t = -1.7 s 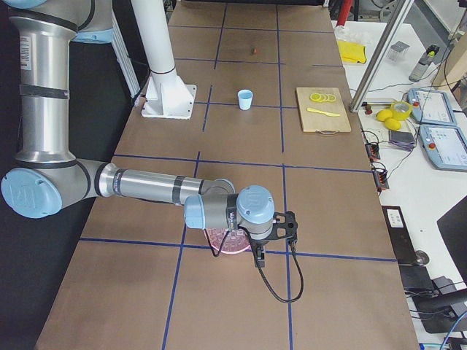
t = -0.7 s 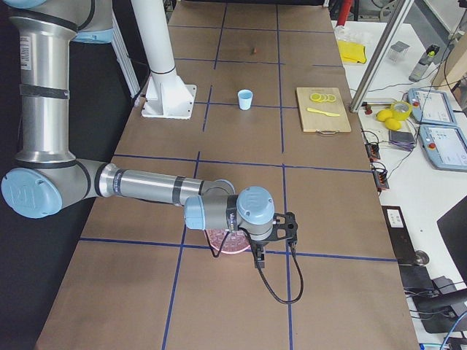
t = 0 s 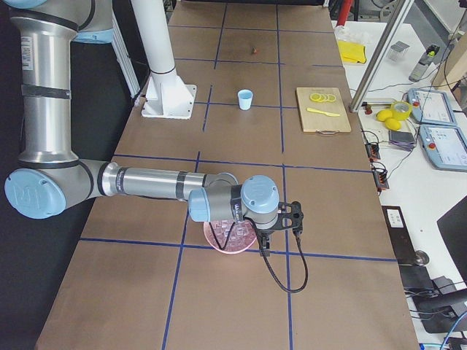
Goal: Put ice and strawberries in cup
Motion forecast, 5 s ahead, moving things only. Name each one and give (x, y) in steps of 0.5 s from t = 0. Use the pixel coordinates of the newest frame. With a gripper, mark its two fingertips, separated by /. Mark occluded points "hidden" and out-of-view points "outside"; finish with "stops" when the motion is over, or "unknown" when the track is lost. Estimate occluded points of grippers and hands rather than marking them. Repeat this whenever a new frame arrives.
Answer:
robot's right gripper: (266, 221)/(266, 248) (265, 215)/(268, 241) (260, 206)/(262, 230) (252, 211)/(254, 234) (247, 213)/(249, 232) (243, 216)/(244, 233) (239, 219)/(241, 235) (238, 221)/(240, 237) (238, 224)/(240, 239) (238, 225)/(240, 239) (238, 228)/(239, 235)

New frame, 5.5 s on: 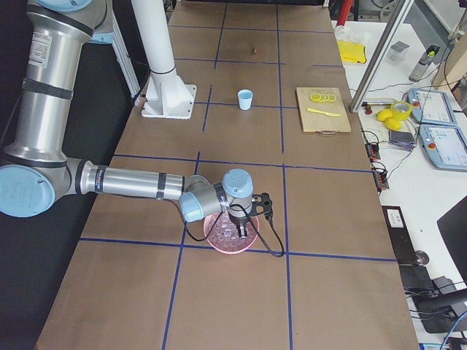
clear ice cube: (243, 236) (257, 194) (271, 152) (270, 119) (252, 98) (248, 92) (247, 91) (246, 92) (246, 93) hidden hidden
robot's right gripper: (241, 227)/(242, 232) (256, 201)/(257, 206) (276, 148)/(277, 152) (266, 113)/(267, 117) (250, 96)/(250, 99) (246, 89)/(246, 92) (246, 88)/(246, 90) (246, 89)/(246, 92) (246, 85)/(245, 93) (248, 81)/(248, 93) (256, 89)/(256, 101)

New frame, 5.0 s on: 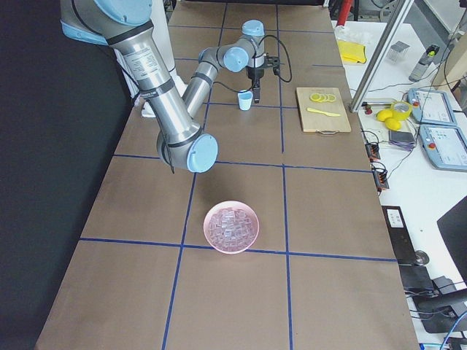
robot's right gripper: (256, 90)/(257, 103) (256, 110)/(259, 124) (244, 145)/(248, 162) (233, 179)/(236, 198) (230, 198)/(231, 216) (228, 210)/(228, 222) (227, 213)/(228, 225) (226, 214)/(227, 226) (224, 214)/(225, 226) (222, 216)/(223, 226) (221, 218)/(223, 229)

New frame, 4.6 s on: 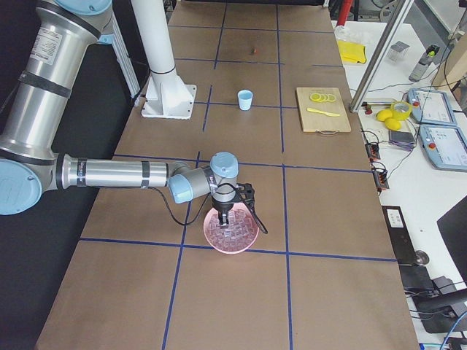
clear ice cube: (224, 227) (224, 227) (224, 227) (224, 227) (224, 227) (224, 227) (224, 226) (225, 223) (233, 203) (248, 169) (266, 123)
robot's right gripper: (222, 217)/(223, 227) (221, 218)/(223, 229) (222, 218)/(223, 228) (222, 218)/(223, 228) (222, 218)/(223, 228) (221, 218)/(223, 228) (222, 219)/(223, 228) (222, 220)/(223, 225) (226, 204)/(227, 209) (249, 167)/(250, 172) (262, 121)/(263, 125)

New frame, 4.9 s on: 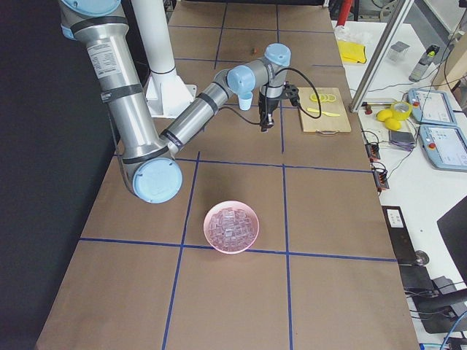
clear ice cube: (267, 128) (261, 98) (254, 91) (249, 89) (248, 91) (247, 94) hidden hidden hidden hidden hidden
robot's right gripper: (262, 128)/(263, 133) (259, 95)/(259, 99) (253, 83)/(253, 86) (246, 87)/(247, 89) (245, 89)/(245, 92) (245, 89)/(246, 94) (246, 81)/(248, 92) (248, 83)/(249, 95) (246, 106)/(248, 119) (243, 145)/(247, 161) (235, 185)/(242, 204)

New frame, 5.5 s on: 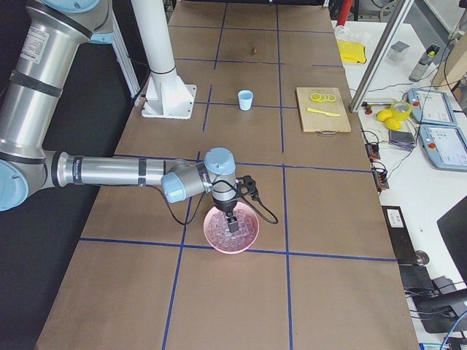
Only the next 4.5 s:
clear ice cube: (232, 237) (232, 237) (232, 237) (232, 237) (232, 237) (232, 236) (240, 212) (247, 175) (249, 137) (250, 100)
robot's right gripper: (225, 211)/(233, 230) (226, 220)/(232, 235) (227, 225)/(232, 239) (226, 224)/(231, 237) (225, 226)/(230, 239) (225, 228)/(229, 238) (231, 216)/(233, 220) (257, 162)/(259, 167) (258, 116)/(259, 119) (249, 98)/(249, 101)

